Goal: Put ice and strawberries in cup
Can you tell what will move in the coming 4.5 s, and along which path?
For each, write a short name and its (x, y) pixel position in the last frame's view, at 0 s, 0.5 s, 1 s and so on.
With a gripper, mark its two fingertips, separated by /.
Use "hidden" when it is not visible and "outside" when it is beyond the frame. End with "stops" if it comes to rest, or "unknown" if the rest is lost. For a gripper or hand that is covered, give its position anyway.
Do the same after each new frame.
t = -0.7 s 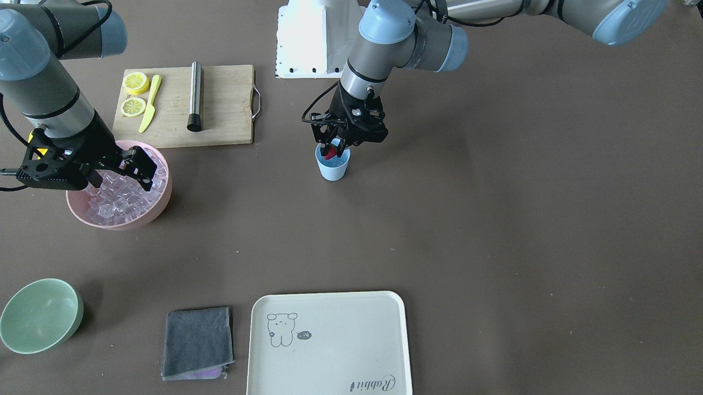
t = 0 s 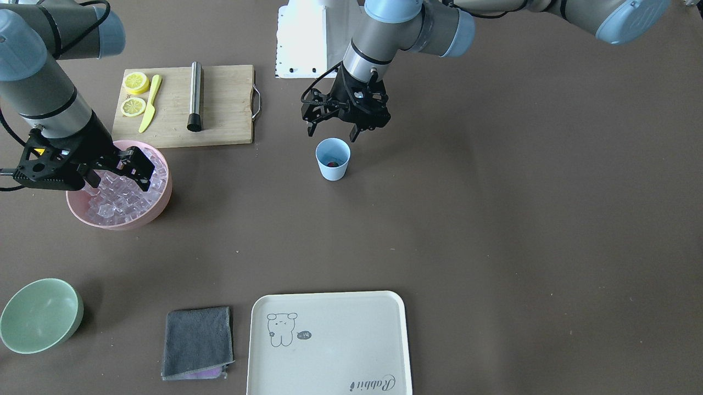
robot's left gripper: (352, 141)/(314, 136) (421, 173)/(379, 163) (491, 203)/(447, 193) (560, 215)/(514, 209) (691, 196)/(641, 190) outside/(695, 153) outside/(702, 146) outside outside outside
robot's right gripper: (146, 188)/(100, 185) (122, 193)/(74, 190) (37, 207)/outside outside outside outside outside outside outside outside

